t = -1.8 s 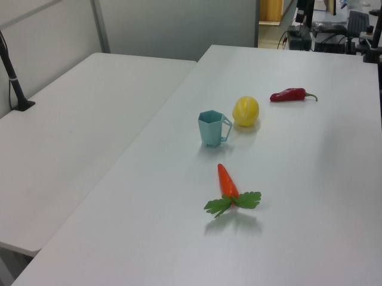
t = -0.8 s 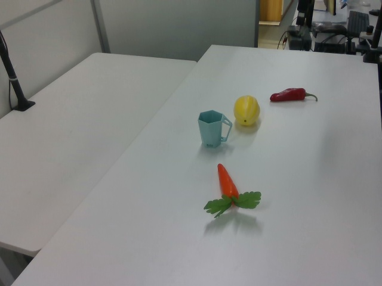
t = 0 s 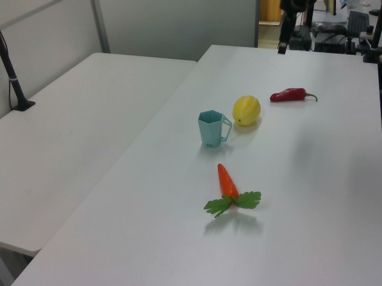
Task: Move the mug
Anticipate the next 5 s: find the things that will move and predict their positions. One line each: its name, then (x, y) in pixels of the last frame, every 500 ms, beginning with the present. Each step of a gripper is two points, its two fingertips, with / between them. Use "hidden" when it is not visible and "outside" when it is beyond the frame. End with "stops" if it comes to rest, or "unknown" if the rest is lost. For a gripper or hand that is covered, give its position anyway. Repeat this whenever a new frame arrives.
light blue hexagonal mug: (213, 128) (213, 128) (213, 128) (213, 128) (213, 128) (213, 128) (213, 128) (213, 128) (212, 127) (211, 126) (212, 115)
gripper: (286, 43)/(282, 52) (267, 64)/(261, 74) (253, 83)/(246, 94) (243, 100)/(238, 112) (236, 113)/(231, 124) (234, 117)/(228, 129) (233, 123)/(227, 134) (231, 127)/(228, 134) (228, 127)/(226, 133) (227, 129)/(226, 132) (226, 122)/(224, 125)

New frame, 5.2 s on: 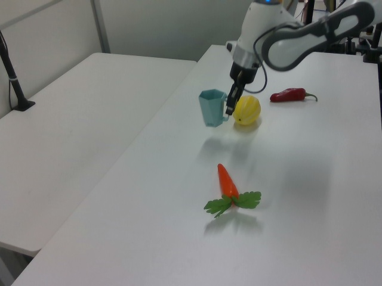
light blue hexagonal mug: (214, 107) (234, 77) (260, 66) (291, 87) (299, 111) (295, 122) (299, 124) (301, 125) stops
gripper: (229, 112)/(227, 115) (251, 80)/(249, 82) (279, 66)/(277, 68) (309, 80)/(309, 83) (318, 107)/(318, 110) (313, 121)/(313, 124) (313, 121)/(312, 125) (314, 114)/(312, 125) (316, 77)/(312, 88) (321, 31)/(316, 39) (307, 28)/(298, 36)

